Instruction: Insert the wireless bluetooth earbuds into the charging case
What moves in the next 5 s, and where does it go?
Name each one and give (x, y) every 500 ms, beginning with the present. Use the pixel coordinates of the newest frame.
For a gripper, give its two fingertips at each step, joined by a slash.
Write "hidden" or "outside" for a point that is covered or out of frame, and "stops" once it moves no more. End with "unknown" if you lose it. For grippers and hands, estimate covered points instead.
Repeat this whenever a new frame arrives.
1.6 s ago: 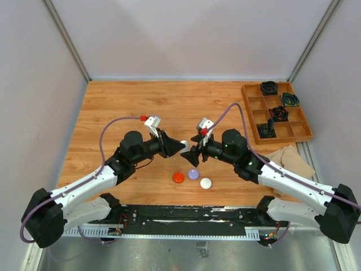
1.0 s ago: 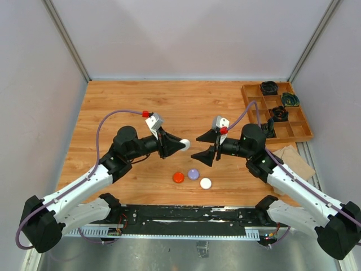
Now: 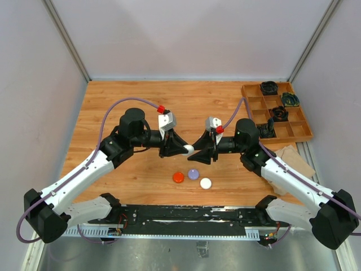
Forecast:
white charging case: (188, 150) (189, 151) (189, 151) (189, 151) (188, 151) (189, 150) (188, 149) (193, 147) (199, 144) stops
robot's left gripper: (188, 147)/(188, 150) (188, 149)/(188, 153) (188, 149)/(188, 153) (188, 149)/(188, 152) (185, 145)/(187, 154) (183, 142)/(187, 152) (178, 135)/(183, 143) (162, 128)/(174, 132) (152, 133)/(164, 134) (153, 135)/(160, 135) (153, 136)/(158, 136)
robot's right gripper: (188, 158)/(188, 150) (187, 157)/(186, 152) (187, 159)/(186, 152) (186, 158)/(186, 152) (186, 157)/(186, 153) (187, 156)/(187, 151) (188, 157)/(188, 152) (191, 155)/(192, 150) (198, 150)/(200, 146) stops

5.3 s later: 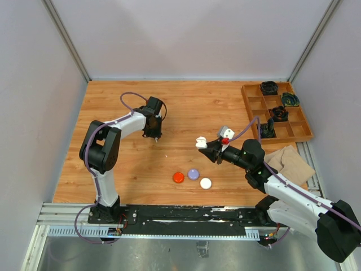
white charging case: (201, 143) (201, 143) (200, 143) (194, 141) (190, 139) stops
white earbud: (156, 139) (157, 139) (160, 135) (168, 133) (175, 133) (180, 133) (184, 133) (184, 133) (185, 135) (187, 137) (187, 138)
robot's left gripper: (155, 137)/(159, 137) (156, 139)/(158, 139) (159, 130)/(161, 130) (166, 127)/(168, 128) (175, 131)/(176, 132) (182, 132)/(183, 134) (184, 131)/(185, 133) (184, 131)/(185, 133) (185, 135)/(186, 138) (184, 136)/(187, 141) (178, 131)/(183, 138)
robot's right gripper: (199, 149)/(202, 145) (199, 150)/(201, 146) (198, 149)/(200, 145) (192, 147)/(194, 142) (187, 145)/(189, 141) (186, 141)/(188, 137) stops

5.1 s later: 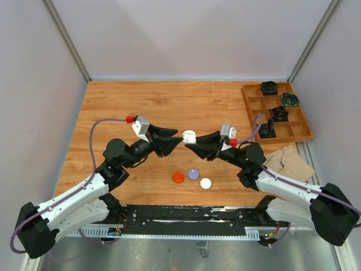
white earbud: (187, 138) (188, 138) (188, 139) (190, 140) (189, 141) (189, 141) (188, 144) stops
robot's left gripper: (177, 130)/(183, 137) (176, 130)/(182, 136) (177, 129)/(183, 135) (181, 137)/(186, 139) (184, 139)/(188, 140) (185, 140)/(188, 141) (185, 142)/(188, 143) (184, 143)/(186, 143) (180, 141)/(182, 142) (183, 139)/(185, 140) (183, 140)/(185, 141)

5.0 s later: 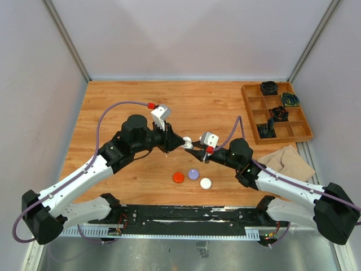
white charging case: (187, 143) (188, 143) (188, 143) (188, 143) (189, 143) (186, 148) (186, 147) (199, 138) (218, 138) (226, 140) (227, 140)
white earbud: (186, 144) (187, 144) (187, 144) (187, 143) hidden hidden hidden (201, 137) (216, 139) (225, 141) (225, 141)
robot's left gripper: (183, 140)/(185, 141) (184, 141)/(186, 143) (185, 141)/(189, 145) (186, 142)/(190, 146) (187, 141)/(191, 146) (188, 138)/(191, 144) (183, 141)/(187, 145) (178, 138)/(185, 142) (187, 136)/(195, 138) (196, 135)/(205, 137) (198, 135)/(203, 137)
robot's right gripper: (185, 148)/(187, 144) (185, 149)/(187, 144) (185, 149)/(187, 144) (185, 150)/(186, 145) (184, 150)/(186, 145) (183, 157)/(183, 152) (184, 152)/(185, 148) (193, 143)/(195, 139) (217, 143)/(221, 141) (223, 144)/(227, 142) (224, 144)/(228, 142)

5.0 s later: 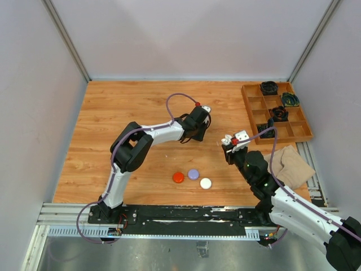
white charging case: (227, 140) (226, 140) (223, 143) (221, 143) (220, 142) (220, 142) (220, 142) (219, 142) (219, 143) (214, 144) (204, 143)
white earbud: (225, 141) (224, 141) (221, 144) (219, 144) (219, 143) (218, 143) (218, 143) (218, 143) (217, 144) (212, 145) (203, 144)
robot's left gripper: (198, 136)/(202, 137) (185, 143)/(187, 144) (170, 147)/(175, 149) (166, 151)/(173, 153) (165, 150)/(172, 153) (172, 148)/(177, 150) (169, 149)/(175, 151) (169, 152)/(175, 154) (169, 152)/(174, 154) (170, 152)/(173, 154) (168, 145)/(171, 146)
robot's right gripper: (224, 144)/(228, 142) (223, 144)/(227, 143) (219, 147)/(223, 145) (218, 148)/(222, 146) (218, 147)/(222, 144) (218, 147)/(221, 145) (217, 147)/(221, 145) (217, 147)/(221, 145) (217, 147)/(221, 145) (212, 148)/(216, 146) (201, 149)/(204, 146)

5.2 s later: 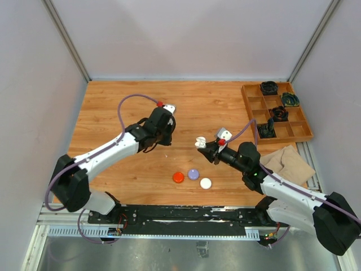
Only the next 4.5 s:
white charging case: (201, 143) (195, 140) (191, 137) (192, 137) (193, 136) (193, 136) (193, 136) (193, 136) (192, 140) (190, 143)
white earbud: (199, 143) (194, 141) (190, 138) hidden hidden (191, 137) (191, 137) (191, 137) hidden hidden
white earbud: hidden hidden (182, 132) (189, 135) (191, 135) (193, 137) (195, 137) (195, 138) (194, 141) (193, 144)
robot's left gripper: (167, 138)/(171, 139) (172, 133)/(176, 134) (183, 131)/(185, 134) (189, 134)/(191, 136) (190, 135)/(192, 138) (189, 136)/(192, 140) (185, 134)/(190, 140) (181, 134)/(189, 140) (179, 133)/(188, 141) (188, 138)/(192, 144)
robot's right gripper: (198, 148)/(201, 144) (192, 146)/(194, 142) (188, 144)/(190, 139) (188, 143)/(190, 139) (189, 143)/(190, 138) (189, 142)/(191, 138) (189, 142)/(191, 138) (190, 142)/(192, 137) (189, 145)/(191, 140) (188, 149)/(189, 145)

